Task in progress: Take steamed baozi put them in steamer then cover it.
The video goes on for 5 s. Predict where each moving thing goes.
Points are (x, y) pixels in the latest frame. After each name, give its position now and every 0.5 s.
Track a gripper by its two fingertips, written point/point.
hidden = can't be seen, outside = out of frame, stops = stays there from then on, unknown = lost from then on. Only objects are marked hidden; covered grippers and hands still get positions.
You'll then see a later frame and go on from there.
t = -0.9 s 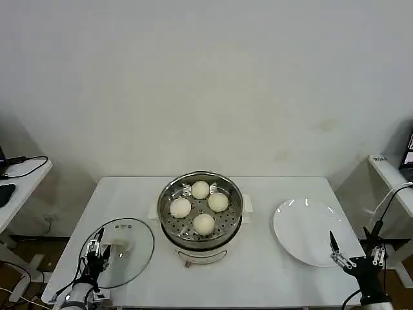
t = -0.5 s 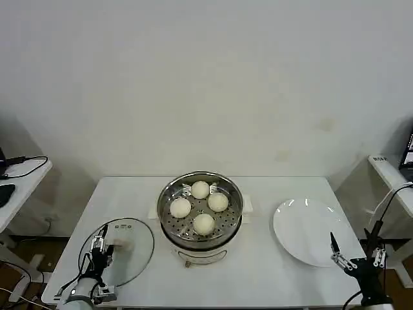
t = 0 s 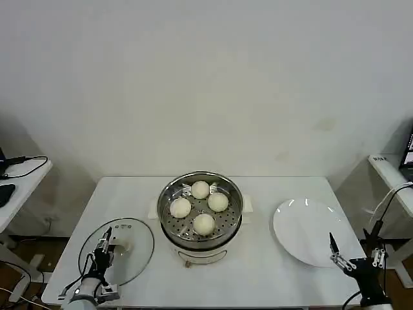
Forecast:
glass lid with white handle: (117, 253) (116, 253) (106, 244) (98, 219) (119, 209) (148, 203) (176, 197) (193, 200) (199, 203) stops
robot's left gripper: (116, 234)/(116, 234) (119, 235)/(119, 235) (111, 228)/(111, 228) (93, 201)/(93, 201) (125, 180)/(125, 180) (157, 176)/(157, 176) (179, 174)/(179, 174) (197, 179)/(197, 179) (204, 183)/(204, 183) stops
robot's right gripper: (333, 229)/(361, 226) (333, 230)/(361, 227) (330, 228)/(358, 224) (328, 229)/(355, 225) (324, 231)/(351, 227) (318, 233)/(344, 228) (315, 234)/(341, 229) (312, 235)/(338, 230) stops

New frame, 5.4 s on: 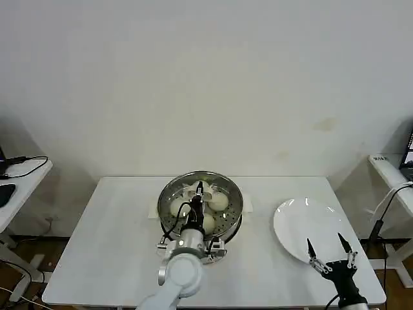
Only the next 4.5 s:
robot's left gripper: (205, 176)/(207, 192) (206, 177)/(207, 193) (205, 177)/(206, 193) (202, 178)/(204, 194) (202, 181)/(204, 197) (199, 180)/(203, 197) (181, 181)/(197, 198) (118, 207)/(148, 211) (96, 233)/(125, 231) (93, 244)/(121, 240)
robot's right gripper: (310, 235)/(336, 230) (310, 235)/(335, 230) (309, 235)/(334, 230) (308, 235)/(333, 231) (306, 236)/(332, 231) (306, 237)/(331, 232) (304, 238)/(329, 233) (297, 239)/(322, 233) (291, 242)/(315, 236) (290, 243)/(314, 237)

